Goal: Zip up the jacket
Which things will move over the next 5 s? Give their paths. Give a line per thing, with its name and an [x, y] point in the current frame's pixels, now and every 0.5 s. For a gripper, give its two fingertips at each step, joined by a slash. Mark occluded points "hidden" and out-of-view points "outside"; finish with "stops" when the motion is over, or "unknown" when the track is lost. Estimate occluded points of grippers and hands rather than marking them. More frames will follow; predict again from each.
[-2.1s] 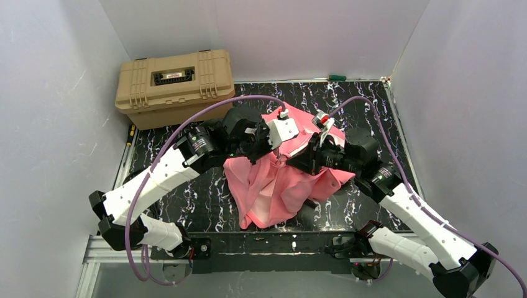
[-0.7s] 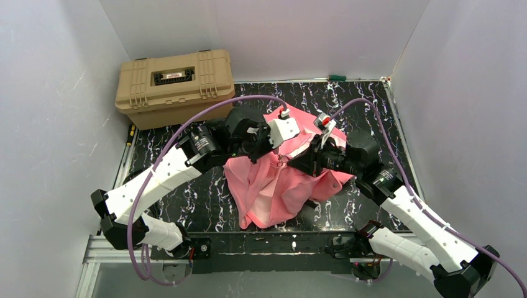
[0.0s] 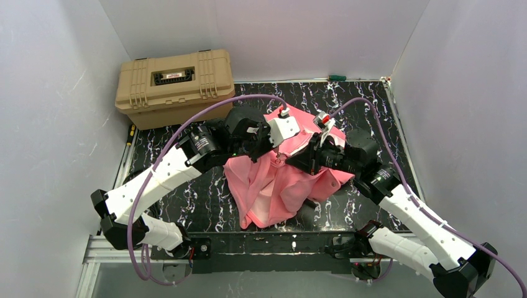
robot's left gripper: [271, 143]/[272, 144] [271, 143]/[272, 144] [271, 143]/[272, 144] [258, 157]/[259, 158] [260, 174]/[262, 177] [266, 174]/[268, 175] [268, 180]/[273, 184] [270, 177]/[276, 182] [270, 175]/[279, 182] [275, 177]/[278, 180] [269, 181]/[270, 182]
robot's right gripper: [285, 160]/[286, 159] [285, 159]/[286, 158] [285, 155]/[286, 155] [294, 166]/[295, 165] [294, 172]/[294, 172] [290, 180]/[290, 179] [291, 182]/[291, 182] [285, 181]/[286, 181] [283, 179]/[283, 179] [281, 178]/[281, 178] [292, 174]/[292, 173]

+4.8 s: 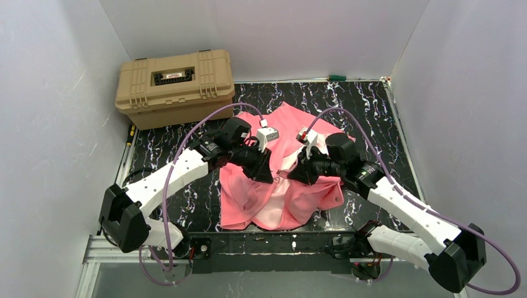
robot's left gripper: [271, 180]/[273, 181] [268, 172]/[270, 176] [265, 172]/[269, 188] [276, 169]/[282, 183] [283, 170]/[288, 180] [285, 179]/[285, 180] [286, 178]/[286, 179] [288, 177]/[288, 178] [289, 175]/[289, 176] [268, 168]/[275, 186] [263, 189]/[268, 205]
robot's right gripper: [288, 175]/[288, 175] [291, 177]/[292, 176] [294, 180]/[294, 179] [293, 183]/[294, 183] [291, 181]/[291, 180] [290, 180]/[290, 179] [282, 186]/[284, 173] [285, 185]/[286, 179] [287, 179]/[287, 179] [294, 179]/[294, 179] [300, 187]/[300, 187]

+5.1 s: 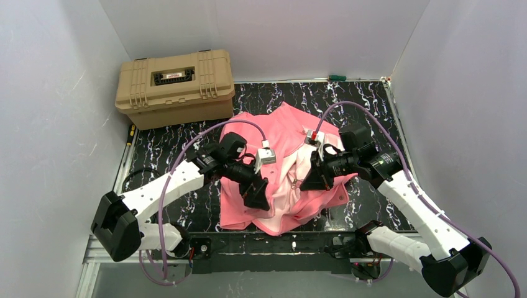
robot's left gripper: [265, 191]/[270, 209] [273, 195]/[273, 196] [256, 138]/[256, 139] [250, 171]/[249, 172] [256, 184]/[255, 192] [257, 190]/[261, 204] [256, 190]/[262, 209] [263, 194]/[267, 216] [261, 198]/[262, 212] [265, 188]/[269, 203] [267, 187]/[271, 203]
robot's right gripper: [300, 187]/[300, 187] [300, 185]/[300, 185] [300, 178]/[300, 178] [304, 165]/[304, 165] [306, 169]/[306, 169] stops

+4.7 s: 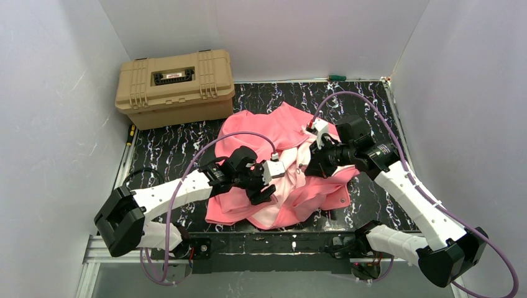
robot's left gripper: [267, 186]/[271, 199] [265, 190]/[271, 207] [268, 193]/[272, 215] [268, 193]/[270, 218] [268, 196]/[270, 211] [267, 194]/[267, 196] [256, 168]/[256, 169] [256, 195]/[255, 199] [257, 194]/[262, 206] [258, 194]/[267, 202] [256, 192]/[267, 204]
robot's right gripper: [305, 172]/[305, 172] [305, 171]/[305, 171] [305, 171]/[305, 171] [304, 172]/[304, 172] [304, 171]/[304, 171] [301, 174]/[301, 174] [285, 183]/[285, 183] [294, 184]/[294, 184] [300, 183]/[300, 183] stops

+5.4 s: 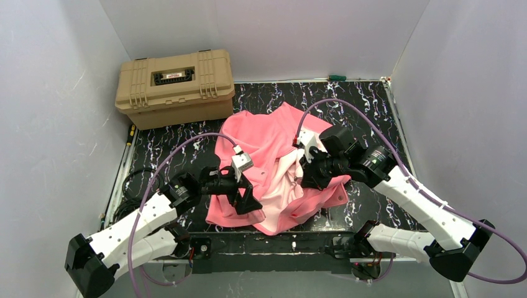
robot's left gripper: [253, 187]/[263, 206] [249, 199]/[259, 219] [250, 199]/[261, 218] [254, 206]/[257, 211] [267, 187]/[267, 188] [273, 168]/[272, 170] [270, 182]/[267, 191] [262, 188]/[262, 214] [266, 200]/[263, 226] [265, 208]/[264, 218] [260, 169]/[259, 176]

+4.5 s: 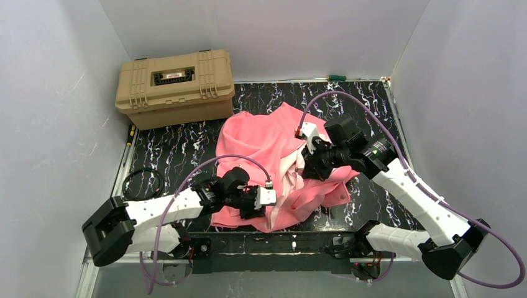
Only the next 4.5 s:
robot's left gripper: [265, 208]/[265, 215] [260, 165]/[259, 173] [255, 167]/[254, 169] [266, 200]/[262, 229] [274, 189]/[275, 216] [275, 189]/[278, 219] [264, 198]/[265, 209] [258, 154]/[258, 155] [278, 154]/[278, 179] [281, 162]/[286, 188]
robot's right gripper: [302, 175]/[302, 175] [296, 181]/[296, 181] [291, 180]/[291, 180] [297, 181]/[297, 181] [300, 183]/[300, 183] [302, 185]/[302, 185] [302, 179]/[302, 179] [309, 162]/[309, 162] [315, 154]/[315, 154] [317, 157]/[317, 157]

